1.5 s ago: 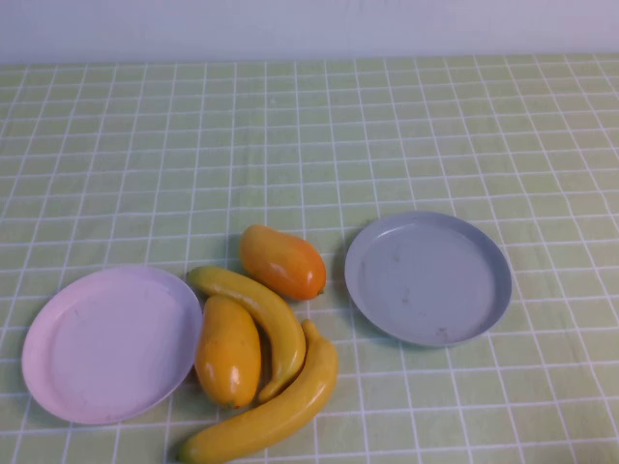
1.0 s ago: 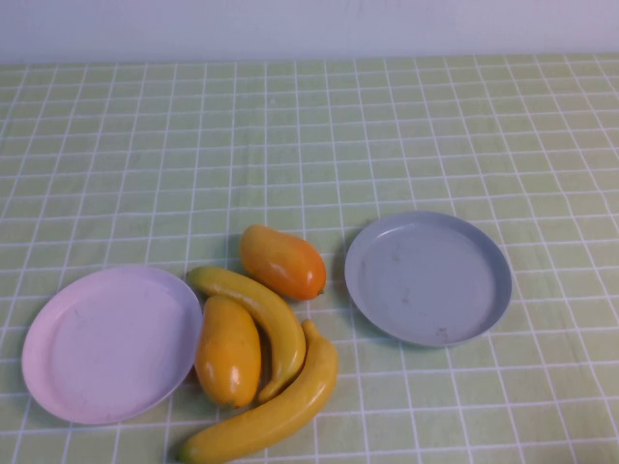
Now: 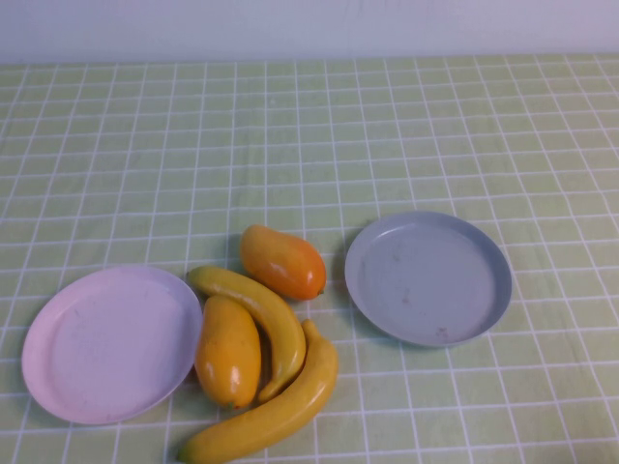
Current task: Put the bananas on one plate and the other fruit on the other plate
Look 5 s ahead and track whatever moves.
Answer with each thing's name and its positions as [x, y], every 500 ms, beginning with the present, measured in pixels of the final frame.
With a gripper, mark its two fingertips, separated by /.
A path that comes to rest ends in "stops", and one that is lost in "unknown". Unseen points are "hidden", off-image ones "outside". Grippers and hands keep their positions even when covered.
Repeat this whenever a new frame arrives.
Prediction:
yellow-orange mango: [228, 351] [228, 351] [228, 351] [228, 351] [228, 351] [228, 351] [228, 351] [227, 353] [225, 338] [184, 321] [84, 336]
robot's left gripper: outside outside [55, 356]/[55, 356] [188, 329]/[189, 329] [214, 343]/[257, 357] [189, 332]/[254, 347] [202, 340]/[263, 355] [203, 347]/[264, 362] [206, 348]/[259, 362] [148, 298]/[208, 315] [23, 331]/[87, 345]

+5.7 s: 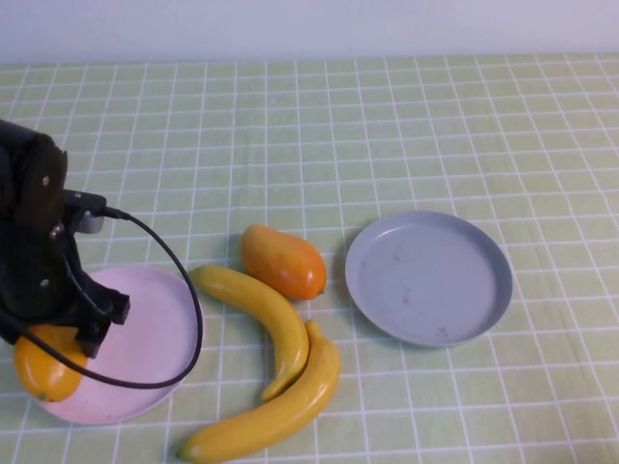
yellow-orange mango: [50, 347] [57, 344] [63, 341] stops
red-tipped orange mango: [282, 262] [282, 262] [282, 262] [284, 261] [286, 260] [292, 250] [295, 216] [262, 208] [188, 286] [142, 357] [124, 362]
robot's left gripper: [21, 334]/[87, 346] [31, 317]/[95, 331] [230, 200]/[244, 257] [270, 219]/[265, 263] [287, 238]/[279, 280] [294, 232]/[288, 272] [296, 221]/[295, 261] [261, 150]/[298, 176] [144, 266]/[191, 281] [116, 320]/[163, 333] [103, 333]/[151, 346]

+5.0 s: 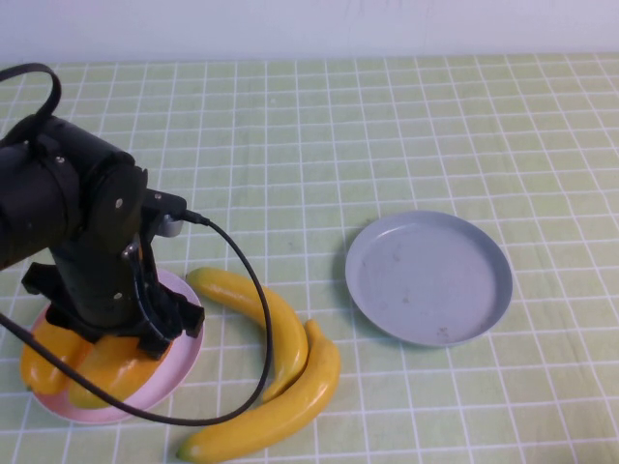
red-tipped orange mango: [124, 362] [139, 356] stops
robot's left gripper: [103, 333]/[151, 346] [97, 331]/[147, 343] [90, 267]/[90, 267] [3, 355]/[4, 355] outside outside outside stops

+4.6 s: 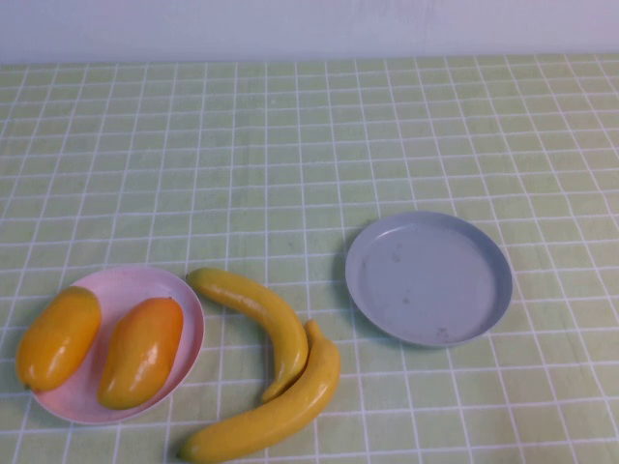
smaller curved banana: [266, 317] [266, 317] [266, 317] [267, 317] [297, 301] [371, 264] [436, 240] [462, 260] [469, 260] [449, 273] [448, 275]
robot's right gripper: outside outside [431, 339]/[433, 337] [269, 331]/[299, 303] [267, 326]/[292, 299] [302, 234]/[326, 217] [438, 263]/[465, 251] [451, 277]/[478, 267] [455, 274]/[502, 256] [322, 378]/[318, 336] [302, 435]/[291, 394]

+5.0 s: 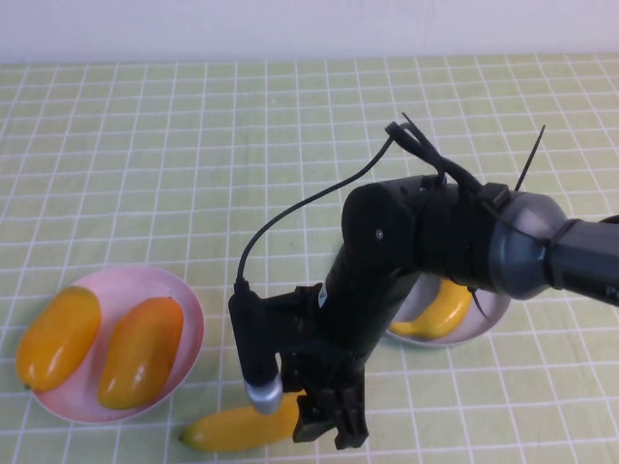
larger banana: [285, 406] [302, 404] [293, 285] [380, 255] [403, 255] [402, 284] [400, 301] stops
robot's right gripper: [302, 435]/[291, 394] [309, 439]/[301, 407] [271, 308]/[294, 289] [349, 259]/[377, 254] [372, 254]/[403, 250] [370, 287]/[401, 285] [370, 269]/[421, 265] [500, 269]/[503, 269] outside outside outside

